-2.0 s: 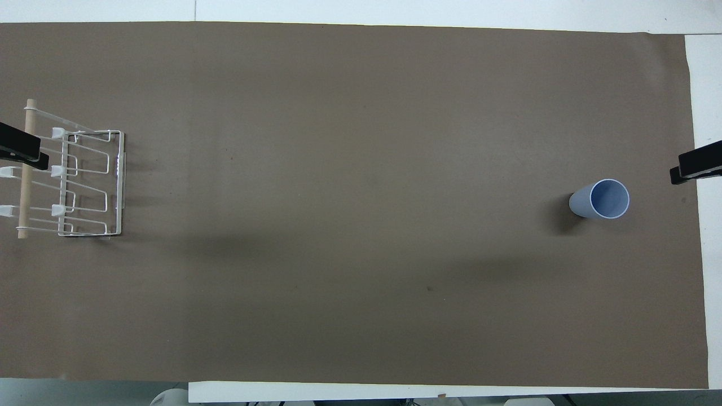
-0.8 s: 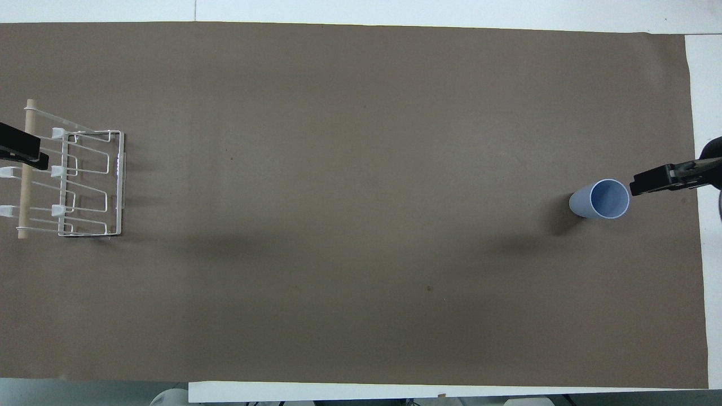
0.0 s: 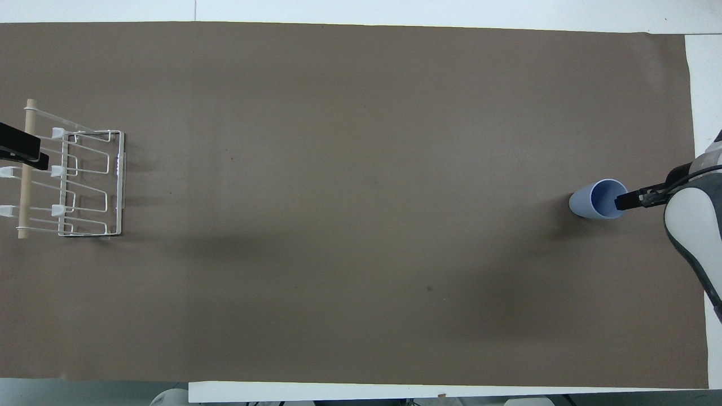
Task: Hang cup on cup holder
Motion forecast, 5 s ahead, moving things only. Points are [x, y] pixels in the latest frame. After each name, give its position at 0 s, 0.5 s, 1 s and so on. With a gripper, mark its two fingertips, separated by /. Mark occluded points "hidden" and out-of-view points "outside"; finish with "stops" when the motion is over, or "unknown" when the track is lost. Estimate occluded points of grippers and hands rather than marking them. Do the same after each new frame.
light blue cup: [600, 200] [600, 200] [600, 200] [600, 205] [553, 194] [451, 175] [398, 163] [377, 162] [371, 165] [370, 167] [369, 171]
robot's left gripper: [40, 162]/outside [40, 162]/outside [40, 162]/outside [54, 154]/outside [128, 143]/[88, 180] [211, 130]/[195, 179] [297, 123]/[295, 177] [327, 99]/[326, 157] [329, 110]/[322, 167] [353, 138]/[341, 194] [376, 147]/[361, 202]
robot's right gripper: [653, 197]/[618, 203] [639, 200]/[614, 203] [625, 203]/[611, 205] [621, 203]/[619, 203] [569, 193]/[567, 193] [465, 178]/[464, 177] [405, 173]/[404, 172] [391, 176]/[391, 174] [386, 178]/[386, 177] [386, 178]/[386, 177] [385, 186]/[384, 185]

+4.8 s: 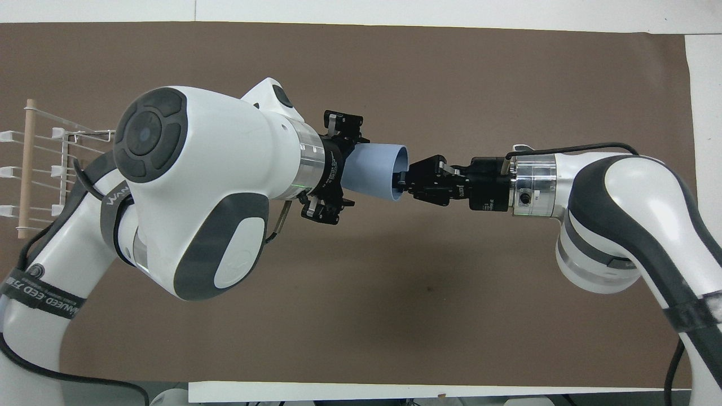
light blue cup: [369, 169] [368, 172] [350, 174] [258, 160] [126, 138] [45, 124] [32, 118] [37, 120] [46, 121] [68, 133] [81, 141]
robot's left gripper: [363, 143]/[349, 199] [376, 149]/[364, 195] [368, 149]/[353, 194] [282, 145]/[263, 186] [143, 134]/[122, 176] [46, 107]/[31, 148] [33, 100]/[20, 140] [30, 103]/[18, 142] [48, 103]/[35, 140] [53, 104]/[38, 147] [19, 73]/[10, 124]
robot's right gripper: [385, 182]/[384, 181] [385, 187]/[384, 186] [388, 184]/[384, 177] [441, 172]/[417, 161] [542, 161]/[505, 163] [663, 160]/[611, 165] outside/[676, 175] outside/[660, 190] stops

